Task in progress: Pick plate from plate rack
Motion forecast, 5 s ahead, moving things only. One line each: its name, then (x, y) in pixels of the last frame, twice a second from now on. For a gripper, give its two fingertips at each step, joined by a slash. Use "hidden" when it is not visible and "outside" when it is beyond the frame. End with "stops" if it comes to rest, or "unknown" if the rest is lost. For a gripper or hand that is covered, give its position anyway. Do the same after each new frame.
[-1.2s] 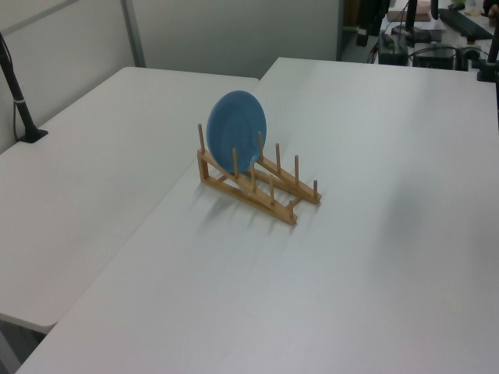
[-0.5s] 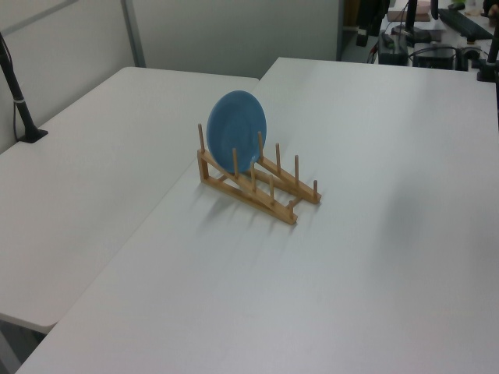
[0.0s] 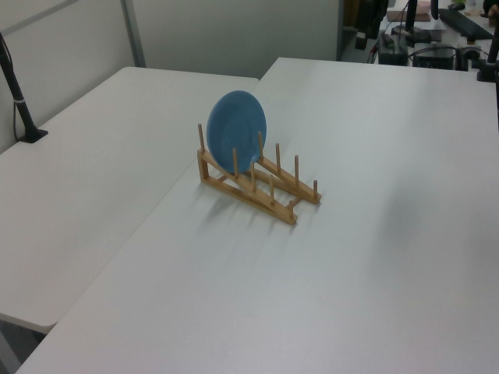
blue plate: (236, 132) (236, 132) (236, 132) (236, 132) (236, 132) (231, 129) (214, 121) (210, 113) (221, 100) (275, 92) (344, 95)
wooden plate rack: (256, 178) (256, 178) (256, 178) (256, 178) (256, 178) (253, 177) (242, 175) stops
gripper: (372, 39)/(360, 49) (370, 42)/(367, 53) (350, 32)/(354, 47) (281, 36)/(275, 58) (252, 79)/(242, 104) (242, 83)/(234, 102) (237, 93)/(236, 95) (235, 87)/(234, 88) (244, 81)/(243, 82) (299, 73)/(298, 74) (360, 62)/(360, 63)

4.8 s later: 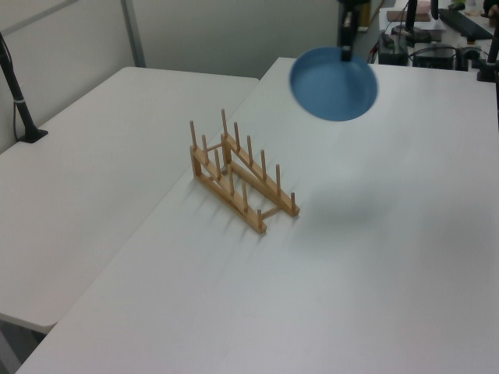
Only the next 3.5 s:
blue plate: (334, 84) (365, 119) (366, 154) (365, 163) stops
gripper: (346, 60)/(346, 61) (374, 91)/(374, 92) (371, 134)/(371, 134) (372, 136)/(371, 141) (366, 101)/(360, 112) (380, 48)/(363, 57) (390, 37)/(366, 45) (384, 35)/(371, 45)

